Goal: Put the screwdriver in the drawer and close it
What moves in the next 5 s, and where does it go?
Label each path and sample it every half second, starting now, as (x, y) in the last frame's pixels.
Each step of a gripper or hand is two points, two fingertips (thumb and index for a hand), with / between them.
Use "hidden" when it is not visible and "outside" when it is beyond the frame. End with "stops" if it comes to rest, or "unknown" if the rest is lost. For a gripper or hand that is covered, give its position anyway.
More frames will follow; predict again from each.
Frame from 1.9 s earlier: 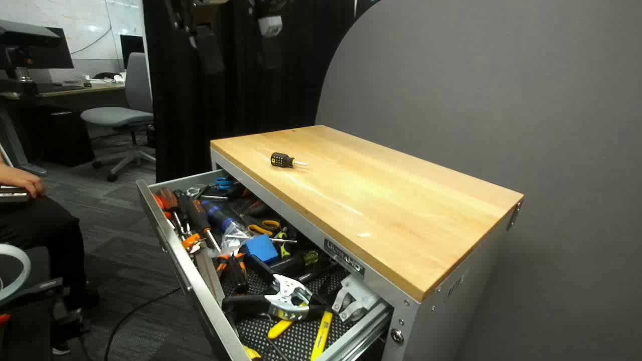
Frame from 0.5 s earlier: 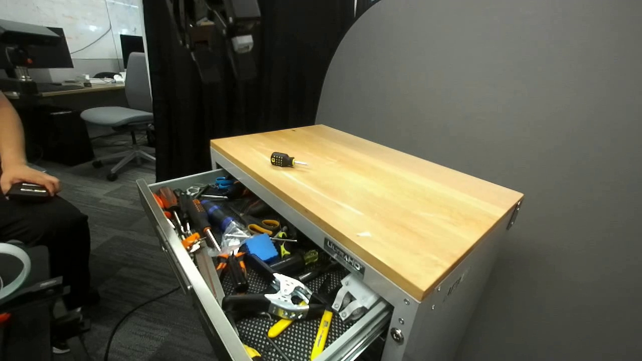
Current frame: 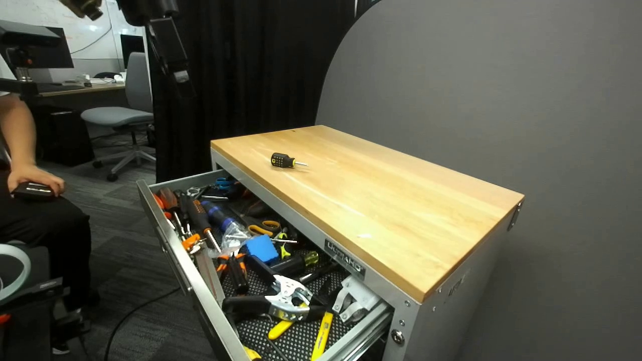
stubby black and yellow screwdriver: (286, 160) (286, 160) (286, 160) (286, 160) (286, 160) (286, 161) (285, 163) (283, 175) (270, 194) (257, 227) (261, 249)
human hand: (11, 192)/(56, 197) (19, 195)/(63, 197) (22, 197)/(66, 198) (24, 198)/(69, 199) (28, 198)/(71, 199) (30, 198)/(72, 199) (31, 198)/(72, 198) (28, 198)/(70, 198) (26, 198)/(68, 197) stops
gripper: (191, 97)/(185, 97) (210, 108)/(209, 96) (233, 127)/(234, 111) (262, 133)/(263, 117) (285, 146)/(287, 129) (288, 161)/(291, 148) (291, 165)/(293, 160) (295, 173)/(295, 170) (279, 195)/(280, 192) (255, 216)/(259, 209) (249, 232)/(250, 222)

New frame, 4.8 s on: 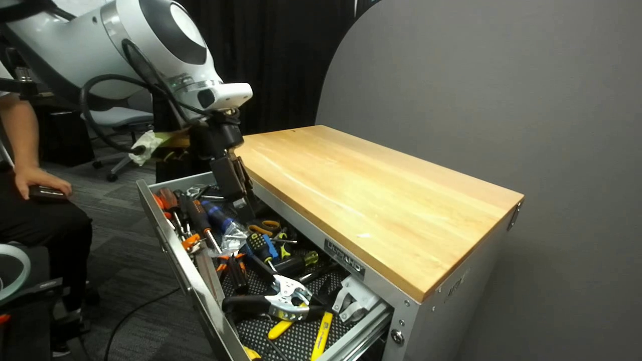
stubby black and yellow screwdriver: (261, 249) (261, 249) (261, 249) (261, 249) (261, 248) (267, 244) (282, 235) hidden hidden hidden hidden
metal tool drawer with black front: (255, 271) (255, 271) (255, 271) (255, 271) (256, 270) (262, 268) (279, 263) (290, 259) (298, 255) (303, 252) (304, 252)
gripper: (251, 220)/(255, 211) (241, 266)/(235, 249) (206, 334)/(193, 301) (189, 360)/(179, 331) outside (200, 354)/(200, 353) (238, 322)/(238, 321) (261, 302)/(261, 302) (278, 282)/(278, 282) (288, 265)/(288, 265) (299, 240)/(296, 235)

